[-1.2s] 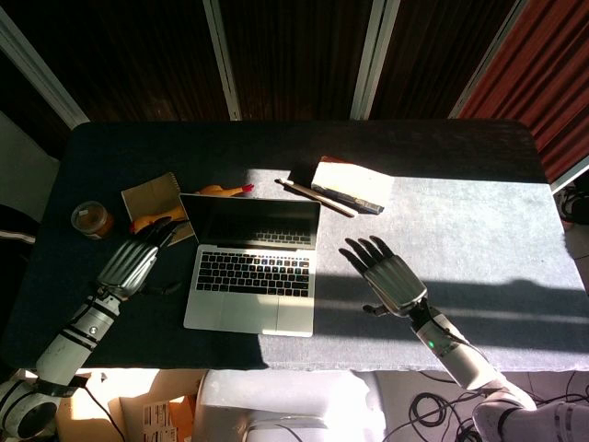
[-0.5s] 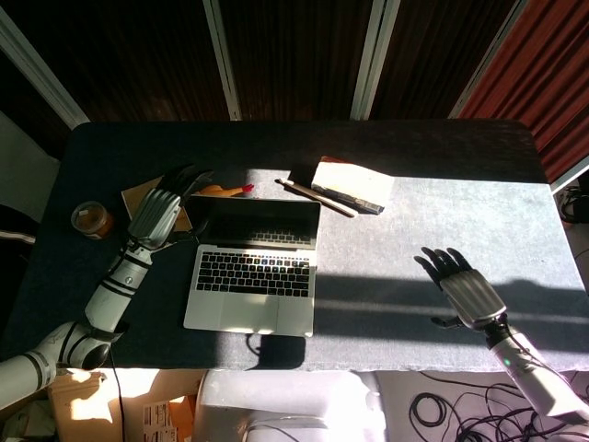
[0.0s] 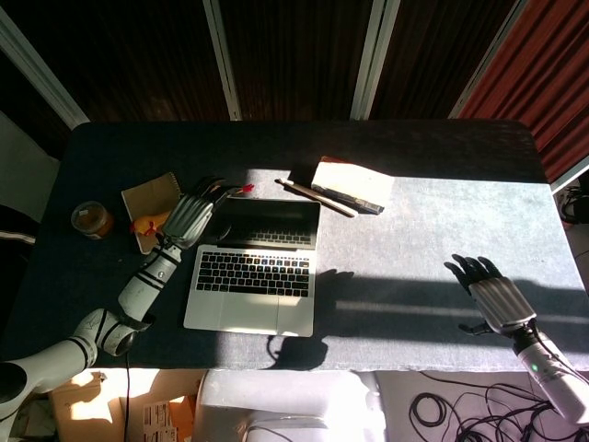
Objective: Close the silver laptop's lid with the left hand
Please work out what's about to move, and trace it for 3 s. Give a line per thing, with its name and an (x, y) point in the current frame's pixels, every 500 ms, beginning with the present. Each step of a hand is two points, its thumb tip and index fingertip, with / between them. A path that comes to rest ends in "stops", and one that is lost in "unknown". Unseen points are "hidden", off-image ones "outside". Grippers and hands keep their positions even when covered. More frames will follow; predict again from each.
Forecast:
silver laptop: (252, 266) (255, 278) (245, 300) (240, 306) stops
left robot hand: (230, 227)/(242, 189) (231, 248)/(248, 214) (205, 293)/(236, 263) (195, 337)/(227, 302) (192, 370)/(223, 335) (191, 377)/(223, 340) (184, 359)/(214, 319)
right robot hand: (459, 326)/(445, 263) (454, 330)/(437, 268) (447, 334)/(431, 273) (447, 337)/(431, 274) (448, 338)/(431, 275) (452, 337)/(437, 273) (463, 332)/(454, 266)

